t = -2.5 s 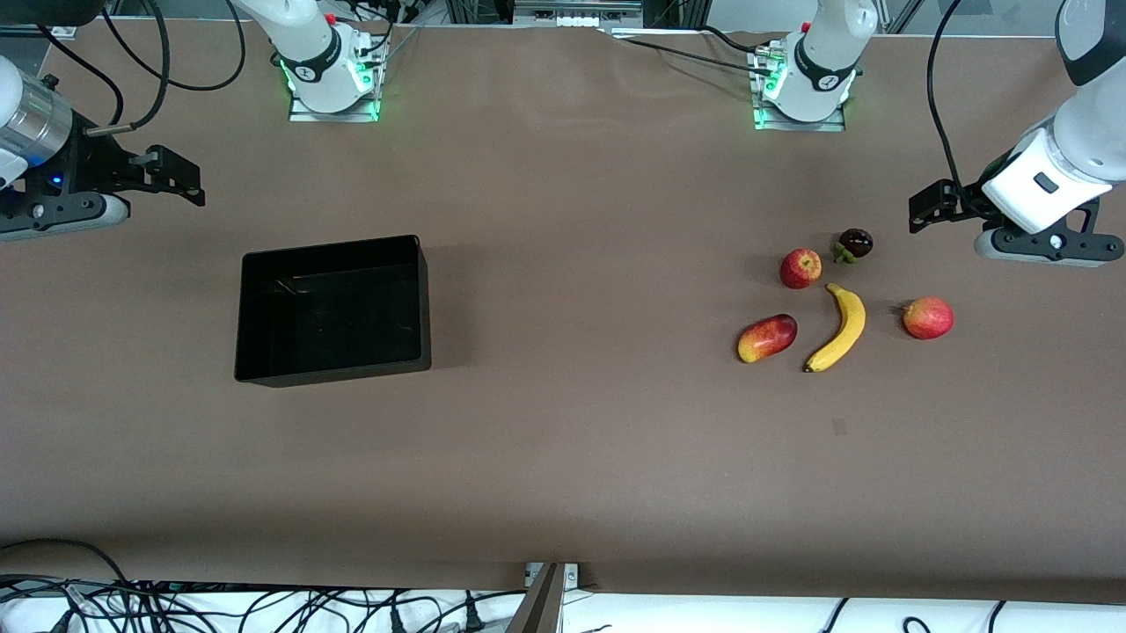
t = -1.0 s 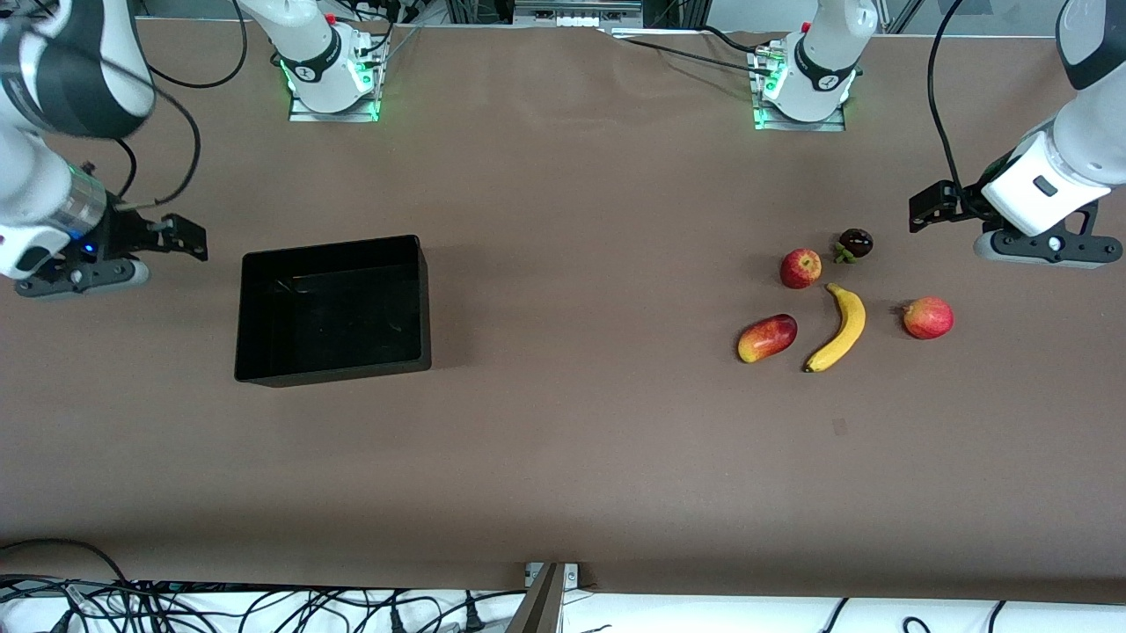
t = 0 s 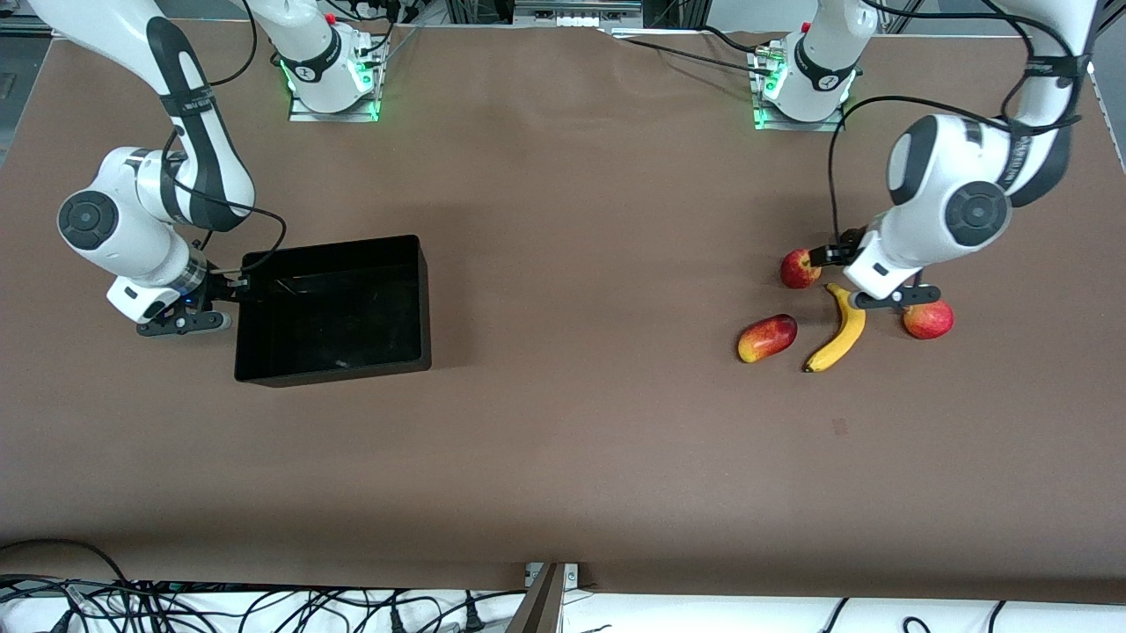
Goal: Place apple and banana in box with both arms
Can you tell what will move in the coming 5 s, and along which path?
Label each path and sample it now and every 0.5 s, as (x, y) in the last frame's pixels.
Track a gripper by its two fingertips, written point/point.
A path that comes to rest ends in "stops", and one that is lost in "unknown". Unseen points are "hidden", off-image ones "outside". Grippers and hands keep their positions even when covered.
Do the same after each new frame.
black box: (333, 311) (333, 315) (356, 316) (450, 309) (545, 302) (587, 294) (617, 285) (644, 278) stops
red apple: (800, 267) (800, 267) (805, 266) (825, 260) (845, 254) (822, 248) (791, 242) (764, 237) hidden hidden (669, 250)
robot's left gripper: (819, 262)/(869, 257) (795, 270)/(841, 264) (785, 273)/(828, 268) (788, 268)/(817, 265) (823, 255)/(857, 254) (869, 250)/(907, 254) (822, 250)/(858, 256) (722, 243)/(758, 245) (676, 254)/(707, 254) (653, 253)/(683, 251) (667, 244)/(715, 238)
robot's right gripper: (211, 308)/(259, 302) (235, 307)/(258, 305) (260, 316)/(262, 316) (320, 322)/(323, 322) (455, 286)/(457, 286) (513, 276)/(515, 276) (552, 262)/(554, 262) (536, 276)/(561, 275) (388, 283)/(446, 283) (257, 241)/(318, 239) (218, 239)/(281, 235)

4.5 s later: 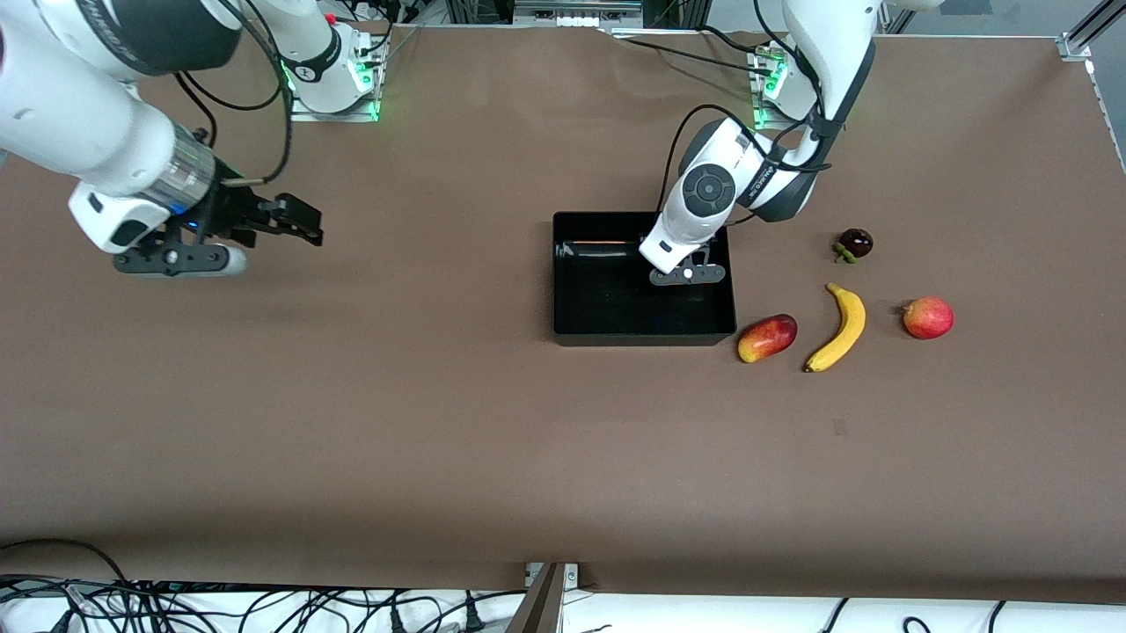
yellow banana: (844, 329) (844, 329) (844, 329) (844, 329) (844, 329) (824, 322) (753, 299) (681, 276) (618, 274) stops
robot's left gripper: (653, 253)/(684, 251) (668, 244)/(716, 237) (783, 277)/(840, 279) (841, 323)/(887, 349) (837, 324)/(869, 346) (843, 336)/(857, 345) (837, 314)/(853, 325) (687, 279)/(706, 281) (612, 274)/(629, 274) (616, 277)/(632, 277) (619, 300)/(658, 297)
robot's right gripper: (255, 240)/(317, 238) (217, 239)/(280, 236) (172, 220)/(237, 216) (158, 205)/(224, 202) (157, 211)/(224, 207) (141, 213)/(211, 212) stops

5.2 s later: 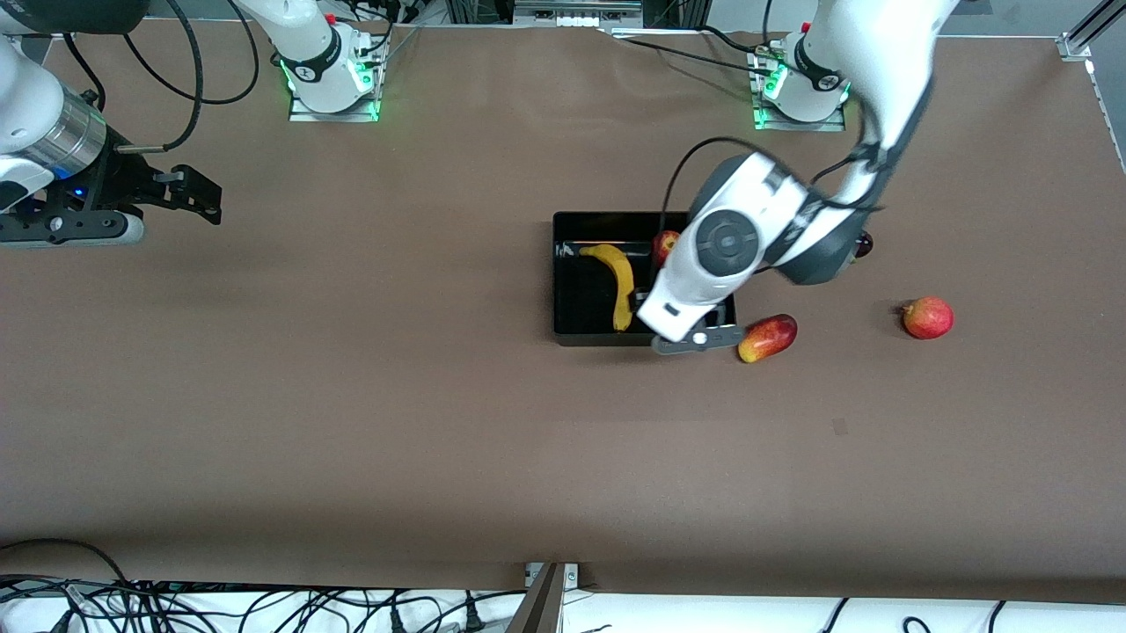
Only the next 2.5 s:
robot's left gripper: (644, 307)/(695, 300) (763, 278)/(827, 277) (889, 260)/(960, 271) (945, 220)/(1021, 227) (958, 221)/(1034, 224) unknown

